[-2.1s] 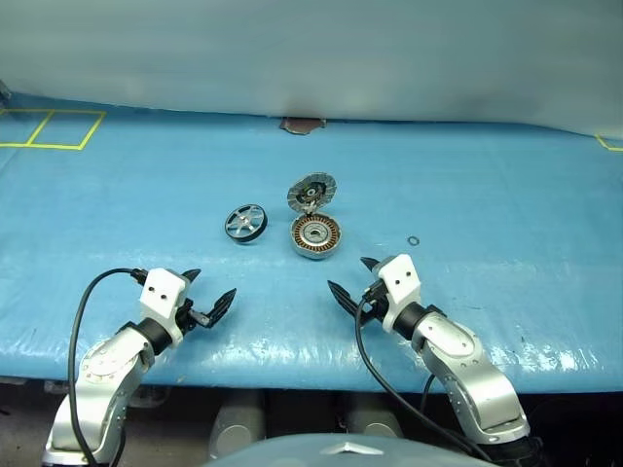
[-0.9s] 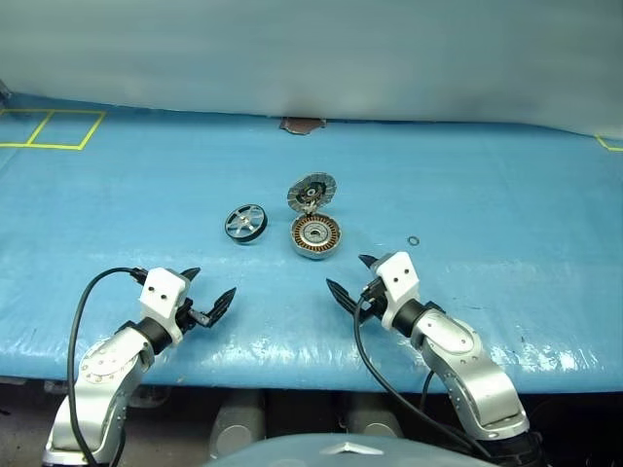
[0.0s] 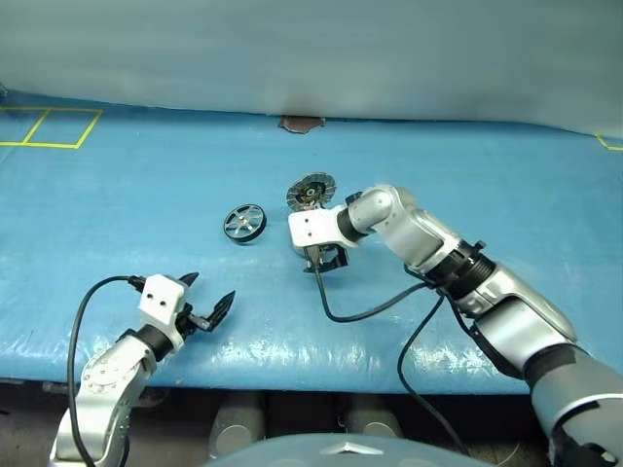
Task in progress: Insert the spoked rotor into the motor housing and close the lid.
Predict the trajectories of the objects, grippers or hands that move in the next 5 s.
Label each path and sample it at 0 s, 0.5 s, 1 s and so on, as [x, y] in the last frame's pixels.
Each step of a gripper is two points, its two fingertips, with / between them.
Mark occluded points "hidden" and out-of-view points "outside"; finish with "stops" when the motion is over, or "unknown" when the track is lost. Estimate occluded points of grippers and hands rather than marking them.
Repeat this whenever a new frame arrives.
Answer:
round metal motor housing: [315, 236] [313, 236] [312, 237] [311, 237] [311, 237] [298, 264] [294, 278] [287, 280] stops
round metal motor lid: [311, 192] [310, 192] [309, 192] [310, 192] [311, 193] [298, 216] [294, 231] [284, 234] stops
right gripper: [308, 226]/[303, 270] [315, 221]/[313, 265] [317, 223]/[315, 262] [316, 229]/[314, 258] [315, 234]/[313, 254] [302, 262]/[301, 281] [300, 276]/[298, 298] [295, 268]/[289, 322] [300, 262]/[295, 316] [360, 251]/[344, 279] [421, 242]/[393, 243]

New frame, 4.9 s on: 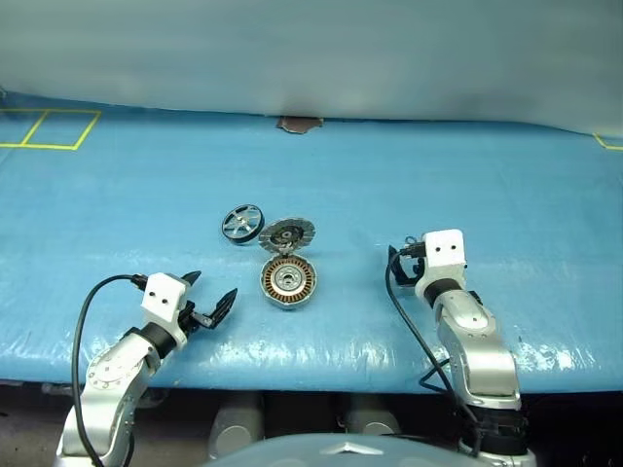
small dark ring washer: [411, 240] [411, 240] [408, 240] hidden [319, 269] [286, 277] [280, 273] [285, 272] stops
left gripper: [201, 271]/[237, 288] [201, 271]/[237, 288] [201, 271]/[237, 289] [202, 270]/[238, 287] [202, 271]/[238, 289] [215, 273]/[248, 297] [240, 287]/[268, 322] [241, 294]/[269, 330] stops
right gripper: [421, 243]/[390, 245] [422, 240]/[402, 238] [413, 242]/[405, 242] [378, 245]/[372, 249] [319, 263]/[313, 273] [290, 269]/[284, 281] [281, 268]/[275, 279] [285, 270]/[279, 280] stops

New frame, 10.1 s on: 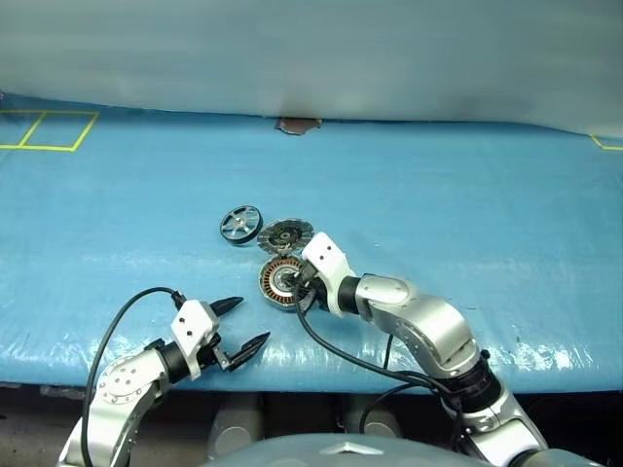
left gripper: [243, 298]/[271, 333] [230, 260]/[250, 291] [216, 215]/[226, 241] [219, 200]/[223, 223] [227, 193]/[232, 229] [232, 197]/[237, 226] [237, 204]/[241, 222] [236, 203]/[241, 225] [237, 202]/[242, 231] [242, 204]/[245, 234] [244, 206]/[245, 236]
right gripper: [286, 276]/[284, 280] [290, 279]/[289, 282] [300, 285]/[299, 288] [306, 287]/[305, 290] [310, 282]/[309, 285] [311, 283]/[311, 286] [311, 281]/[310, 284] [311, 282]/[311, 285] stops

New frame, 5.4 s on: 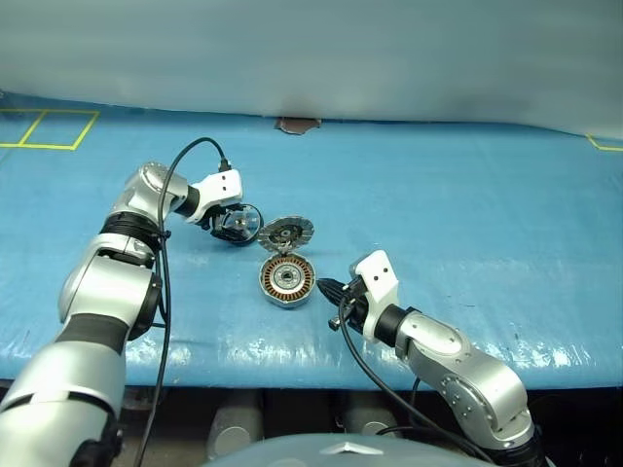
spoked rotor: [242, 224] [241, 225] [212, 232] [219, 261] [277, 267] [284, 265] [286, 268] [288, 272] stops
left gripper: [245, 207]/[244, 238] [244, 220]/[244, 230] [214, 223]/[213, 236] [219, 247]/[214, 267] [272, 253]/[274, 274] [279, 251]/[280, 270] [286, 248]/[285, 277] [293, 244]/[290, 284] [294, 248]/[280, 299] [269, 311]/[270, 315] [252, 292]/[253, 295]
right gripper: [317, 280]/[316, 283] [317, 279]/[316, 282] [316, 277]/[315, 280] [327, 283]/[326, 286] [329, 288]/[328, 291] [327, 291]/[326, 294] [328, 290]/[327, 293] [329, 290]/[328, 292] [333, 286]/[332, 289] [332, 255]/[331, 258] [316, 258]/[315, 261]

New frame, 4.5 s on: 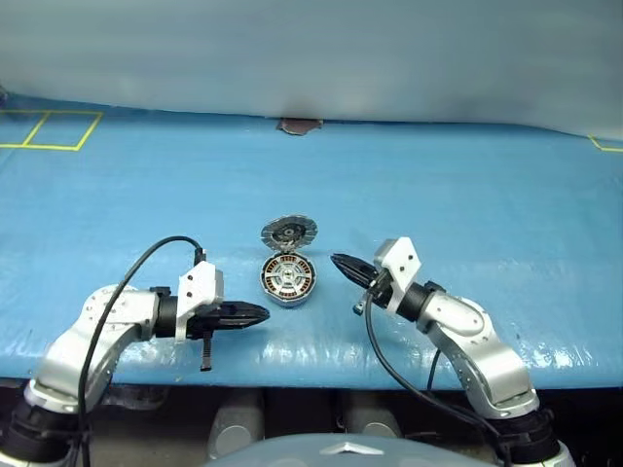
round metal motor lid: [289, 233] [289, 233] [290, 233] [290, 233] [290, 234] [290, 235] [290, 247] [291, 274] stops
left gripper: [269, 311]/[270, 315] [252, 292]/[253, 295] [236, 272]/[237, 276] [217, 226]/[218, 229] [248, 223]/[249, 226] [279, 220]/[280, 223] [300, 232]/[301, 236] [299, 263]/[299, 267] [292, 273]/[291, 277] [277, 277]/[277, 281] [259, 279]/[260, 282]
right gripper: [332, 255]/[331, 258] [316, 258]/[315, 261] [301, 261]/[300, 264] [301, 275]/[300, 278] [313, 283]/[311, 286] [325, 290]/[323, 293] [332, 295]/[330, 298] [333, 287]/[331, 289] [336, 250]/[334, 253] [311, 240]/[288, 268] [297, 247]/[278, 282]

